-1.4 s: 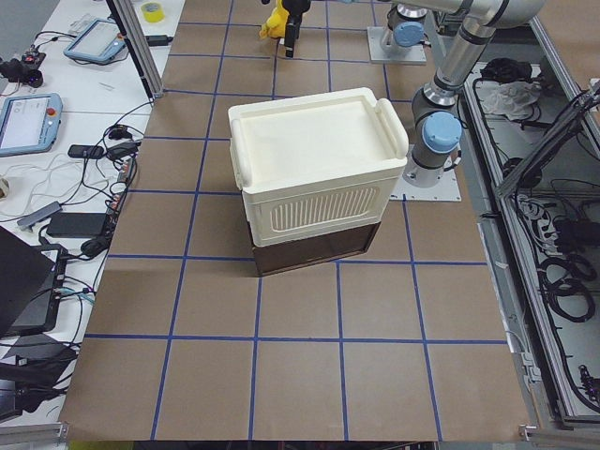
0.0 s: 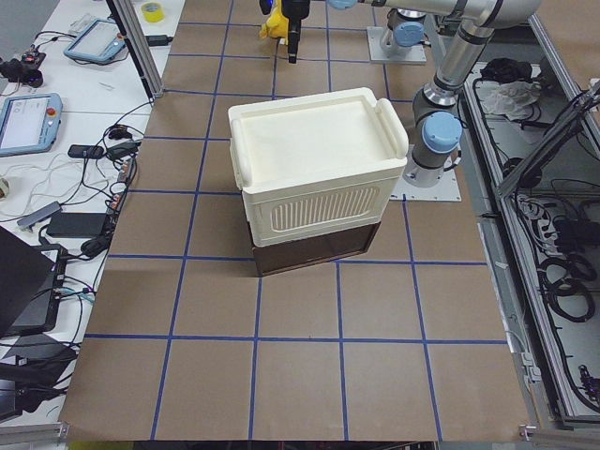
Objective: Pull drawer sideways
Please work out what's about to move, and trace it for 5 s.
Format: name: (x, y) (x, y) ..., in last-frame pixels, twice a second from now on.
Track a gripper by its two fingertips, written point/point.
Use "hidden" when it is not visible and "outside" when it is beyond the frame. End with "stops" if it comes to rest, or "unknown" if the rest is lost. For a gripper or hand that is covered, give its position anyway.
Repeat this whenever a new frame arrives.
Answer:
black gripper: (292, 63)/(292, 59) (292, 77)/(292, 73) (292, 91)/(292, 86) (290, 108)/(290, 104) (288, 130)/(288, 125) (285, 151)/(285, 146) (284, 154)/(284, 149) stops

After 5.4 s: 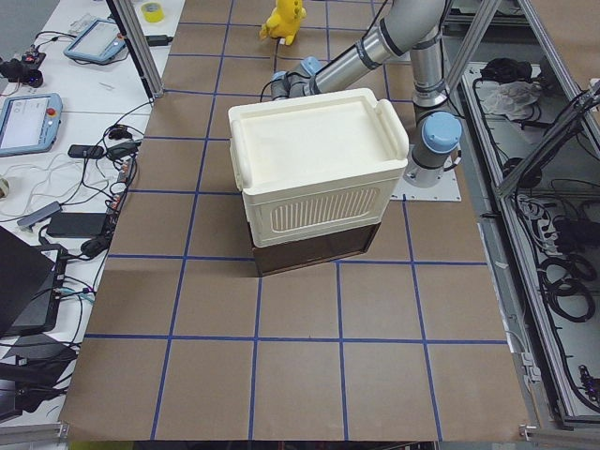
black gripper: (282, 156)/(282, 152) (280, 154)/(280, 150) (278, 153)/(278, 149) (278, 150)/(278, 146) (278, 147)/(278, 143) (277, 144)/(277, 140) (275, 140)/(275, 136) (274, 138)/(274, 134) (274, 135)/(274, 131) stops

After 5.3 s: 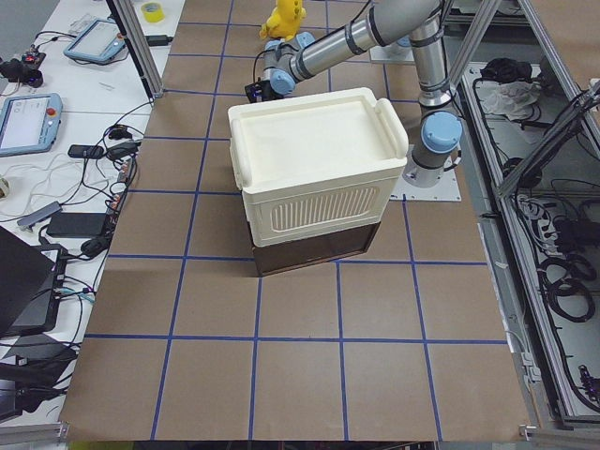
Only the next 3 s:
black gripper: (275, 131)/(275, 127) (274, 122)/(274, 117) (274, 111)/(274, 106) (276, 77)/(276, 72) (282, 66)/(283, 62) (289, 57)/(290, 53) (292, 52)/(293, 48)

